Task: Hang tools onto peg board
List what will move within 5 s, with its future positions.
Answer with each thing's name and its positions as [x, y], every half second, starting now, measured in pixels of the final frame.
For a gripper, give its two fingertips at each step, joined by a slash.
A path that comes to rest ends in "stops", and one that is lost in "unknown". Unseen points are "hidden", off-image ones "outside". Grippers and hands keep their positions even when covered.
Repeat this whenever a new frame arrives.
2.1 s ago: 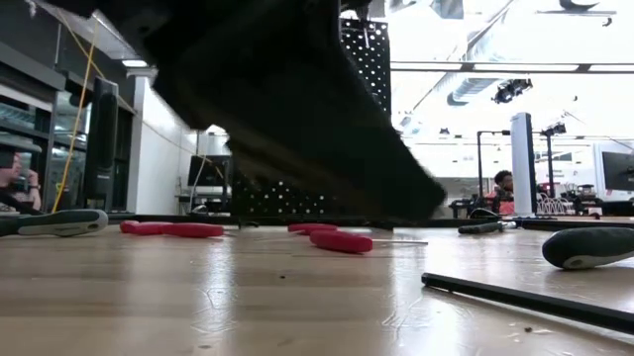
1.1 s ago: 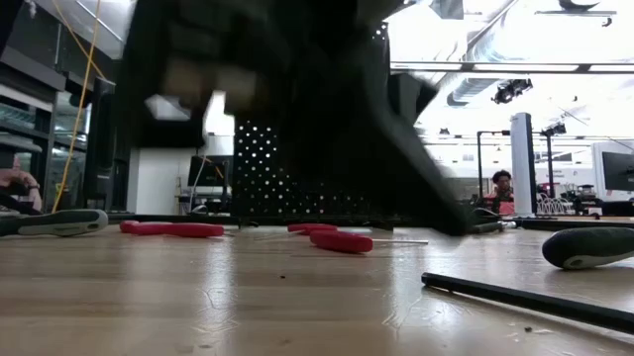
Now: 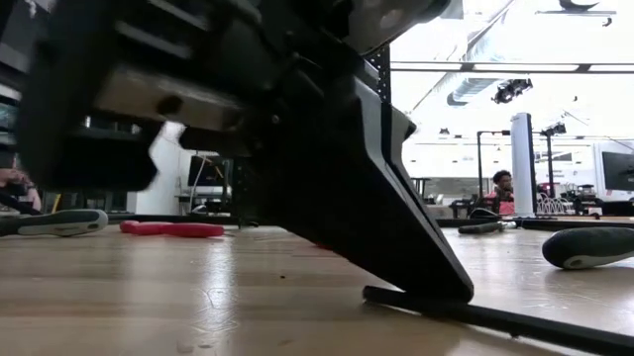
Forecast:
long black-shaft screwdriver: [530, 328] [476, 342] [459, 345] hidden [416, 354] [446, 184] [441, 8] hidden hidden hidden hidden
robot's left gripper: [464, 310]/[464, 310] [455, 343]/[455, 343] [456, 343]/[456, 343] outside outside [436, 246]/[436, 246] [356, 30]/[356, 30] outside outside outside outside

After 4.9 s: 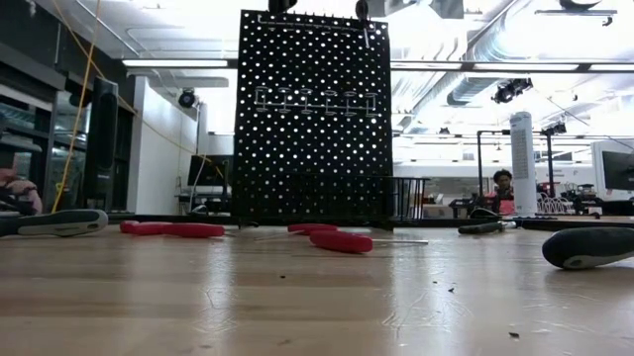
long black-shaft screwdriver: hidden hidden hidden hidden hidden hidden [264, 1] [272, 1] [285, 1] [294, 2] [283, 7]
robot's left gripper: outside outside outside outside outside outside outside outside outside [242, 41]/[248, 35] [228, 81]/[228, 81]

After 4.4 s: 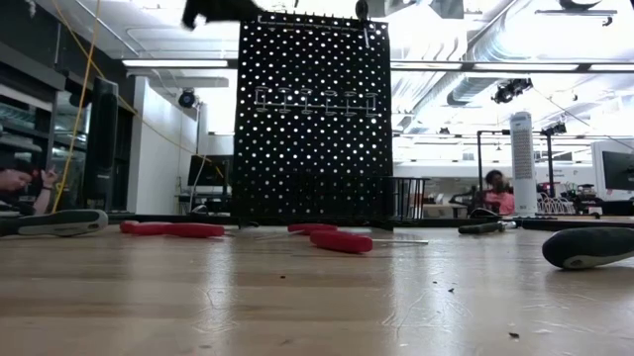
long black-shaft screwdriver: [296, 1] [285, 6] [274, 11] [268, 12] [274, 9] [293, 9] [302, 10] [306, 10] [308, 10] [311, 12] [316, 15]
black pegboard: [313, 119] [313, 119] [313, 119] [314, 118] [317, 116] [322, 113] [325, 112] [327, 112] [327, 112] [332, 112] [338, 113]
short black screwdriver: [364, 22] [364, 22] [364, 22] [365, 21] [371, 19] [380, 16] [383, 16] [384, 16] [384, 16] [387, 17] [391, 20]
robot's left gripper: [255, 21]/[261, 14] [229, 81]/[229, 81] [232, 87]/[232, 87] [254, 78]/[254, 78] [269, 69]/[269, 69] [283, 62]/[283, 62] [289, 60]/[289, 60] [291, 60]/[291, 60] [291, 60]/[291, 60] [288, 72]/[288, 72] [282, 84]/[282, 84]

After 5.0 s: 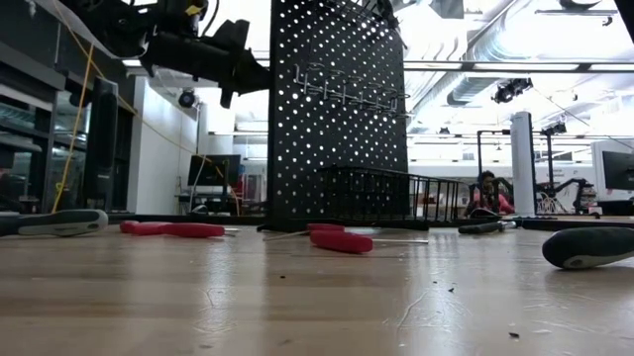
black and gray handled screwdriver: [35, 223] [35, 223] [35, 223] [35, 223] [35, 223] [35, 223] [35, 223] [35, 223] [37, 223] [51, 223] hidden
robot's left gripper: [282, 84]/[282, 84] [275, 90]/[275, 90] [274, 92]/[274, 92] [274, 92]/[274, 92] [266, 90]/[266, 90] [246, 100]/[246, 100] [177, 156]/[177, 156] [111, 177]/[109, 172] [54, 224]/[65, 225] [92, 237]/[100, 236] [212, 61]/[220, 45]

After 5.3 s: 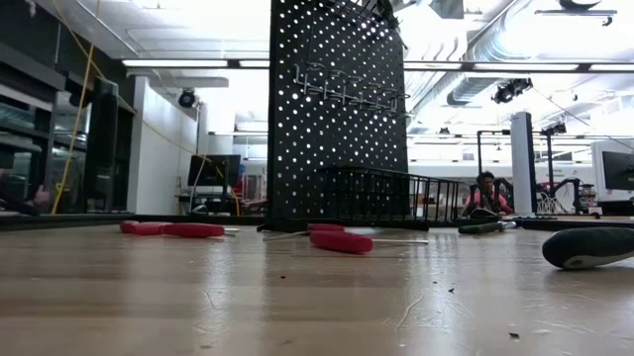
robot's left gripper: outside outside outside outside outside outside [259, 7]/outside [251, 4]/outside [249, 12]/outside [261, 30]/[264, 9] [255, 70]/[264, 55]

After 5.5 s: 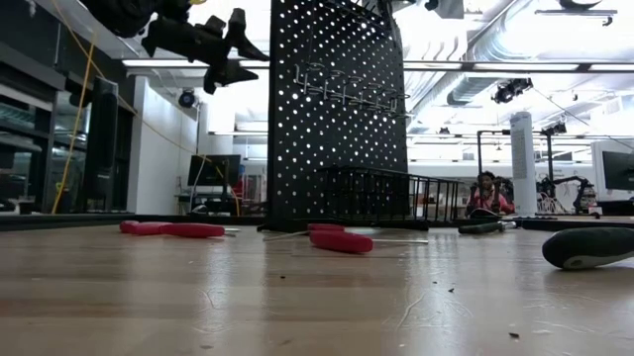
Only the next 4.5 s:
black and gray handled screwdriver: [388, 10] [384, 18] [384, 27] stops
robot's left gripper: [258, 76]/[267, 61] [261, 75]/[270, 59] [261, 75]/[270, 59] [261, 75]/[270, 59] [259, 75]/[268, 61] [251, 80]/[261, 67] [249, 96]/[259, 82] [177, 164]/[194, 156] [128, 206]/[135, 210] [136, 238]/[136, 239]
robot's right gripper: outside [360, 7]/[368, 13] outside/[387, 5] outside outside outside outside outside stops

